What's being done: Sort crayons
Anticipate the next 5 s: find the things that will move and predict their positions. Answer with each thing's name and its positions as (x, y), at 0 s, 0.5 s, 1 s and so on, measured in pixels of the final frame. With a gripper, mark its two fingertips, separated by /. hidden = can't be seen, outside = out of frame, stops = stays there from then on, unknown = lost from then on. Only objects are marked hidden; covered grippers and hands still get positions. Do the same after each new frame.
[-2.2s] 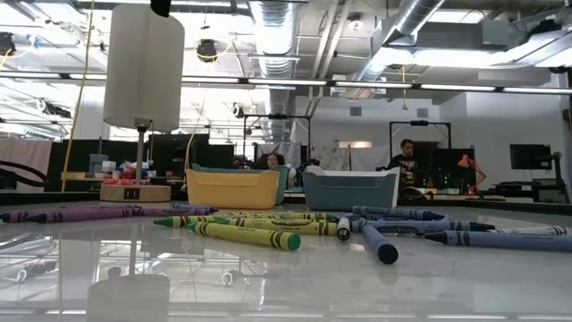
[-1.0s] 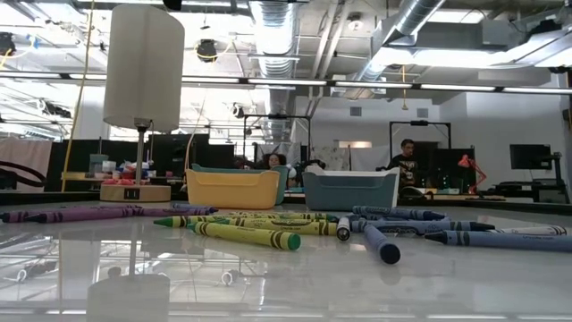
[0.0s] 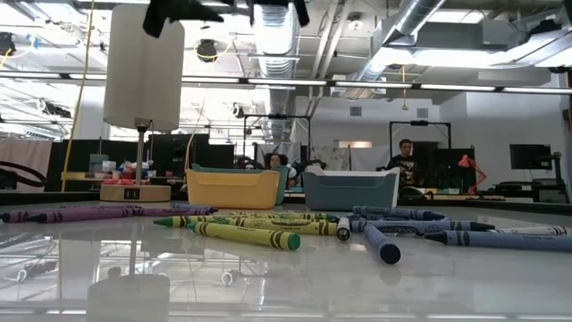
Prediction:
purple crayon: (251, 9) (253, 109) (256, 150) hidden hidden hidden hidden hidden hidden hidden hidden
purple crayon: (170, 212) (170, 212) (170, 212) (170, 212) (170, 212) (170, 212) (172, 212) (181, 194) (202, 104) (219, 10) hidden
robot's left gripper: (225, 18)/(233, 4) (201, 62)/(213, 49) (182, 83)/(195, 72) (148, 109)/(162, 100) (166, 113)/(168, 100) (189, 180)/(186, 175) (167, 239)/(163, 242) (166, 234)/(166, 234) (232, 106)/(232, 106) outside outside
robot's right gripper: (246, 4)/(246, 5) (247, 120)/(247, 120) (260, 146)/(265, 148) (256, 107)/(265, 114) outside/(310, 4) outside outside outside outside outside outside

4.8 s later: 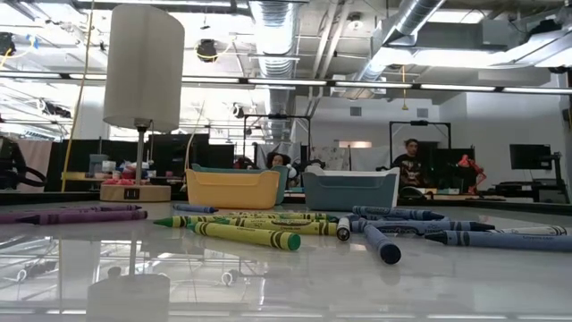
purple crayon: hidden hidden hidden hidden hidden (279, 45) (265, 125) (260, 146) (256, 160) hidden hidden
robot's left gripper: outside outside outside outside outside (221, 34)/(233, 20) (188, 82)/(198, 75) (181, 99)/(189, 87) (166, 111)/(173, 96) (131, 138)/(134, 124) (122, 141)/(119, 123)
robot's right gripper: outside outside outside outside outside (269, 61)/(269, 61) (259, 138)/(259, 138) (250, 160)/(251, 160) (258, 164)/(263, 165) (253, 54)/(257, 59) outside

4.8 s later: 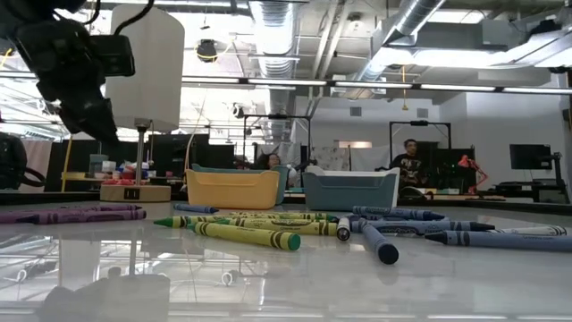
purple crayon: (82, 217) (82, 217) (82, 217) (82, 217) (82, 217) (82, 217) (82, 217) (82, 217) (75, 217) (74, 216) (128, 168)
purple crayon: (41, 216) (41, 216) (41, 216) (41, 216) (41, 216) (41, 216) (41, 216) (41, 216) (41, 216) (76, 207) (78, 203)
robot's left gripper: (116, 146)/(113, 132) (115, 155)/(108, 138) (128, 138)/(124, 125) (102, 150)/(95, 140) (73, 168)/(71, 165) (84, 167)/(86, 166) (122, 154)/(117, 145) (127, 194)/(122, 195) (112, 228)/(108, 234) (105, 231)/(105, 232) (171, 168)/(171, 168)

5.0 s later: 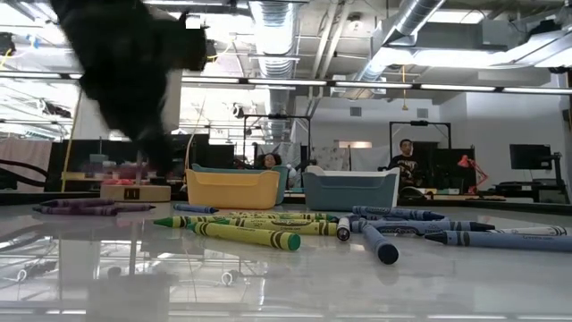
purple crayon: (128, 168) (220, 80) hidden hidden hidden hidden hidden hidden hidden hidden (255, 122)
purple crayon: (78, 203) (85, 203) (93, 203) (130, 208) (167, 214) (200, 212) (222, 214) stops
robot's left gripper: (171, 168)/(171, 168) (247, 75)/(248, 75) outside outside outside outside outside outside outside (217, 16)/(229, 3) (202, 41)/(215, 31)
robot's right gripper: outside outside outside outside outside outside outside outside outside (258, 60)/(258, 60) (248, 134)/(248, 134)

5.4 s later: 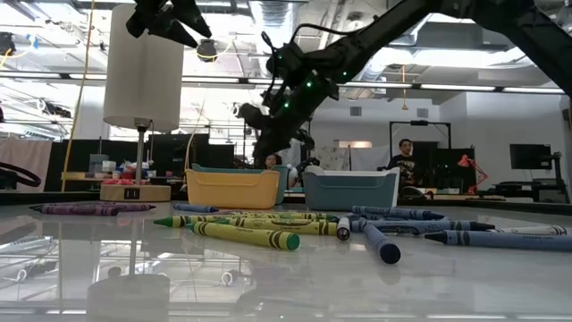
purple crayon: (257, 149) (256, 163) hidden hidden hidden hidden hidden hidden hidden hidden hidden
purple crayon: (65, 208) (65, 208) (65, 208) (65, 208) (65, 208) (65, 208) (65, 208) (65, 208) (66, 207) (114, 170) (206, 40)
robot's left gripper: (199, 45)/(211, 37) (198, 46)/(211, 37) (184, 67)/(195, 59) (159, 121)/(170, 118) (130, 150)/(137, 145) (103, 164)/(115, 162) (72, 196)/(82, 199) (52, 220)/(62, 222) (61, 220)/(62, 220) (120, 175)/(121, 174) (211, 42)/(212, 41)
robot's right gripper: (256, 157)/(257, 158) (265, 164)/(269, 165) (260, 132)/(264, 134) outside outside outside outside outside outside outside outside

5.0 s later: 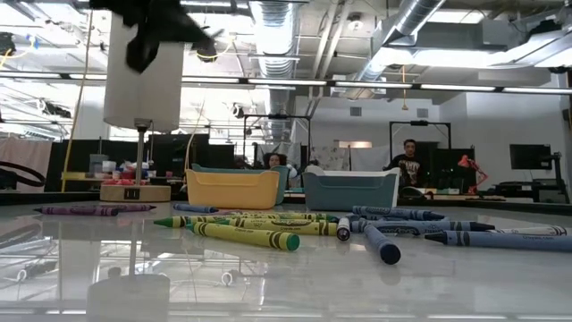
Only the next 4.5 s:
purple crayon: (206, 40) hidden hidden hidden hidden hidden (249, 4) (269, 66) (262, 131) (256, 162)
robot's left gripper: (211, 42)/(212, 41) outside outside outside outside outside (248, 5)/outside (229, 66)/(237, 50) (223, 82)/(231, 67) (207, 86)/(215, 74)
robot's right gripper: outside outside outside outside outside outside outside (264, 63)/(264, 63) (260, 131)/(260, 131) (266, 172)/(268, 172)

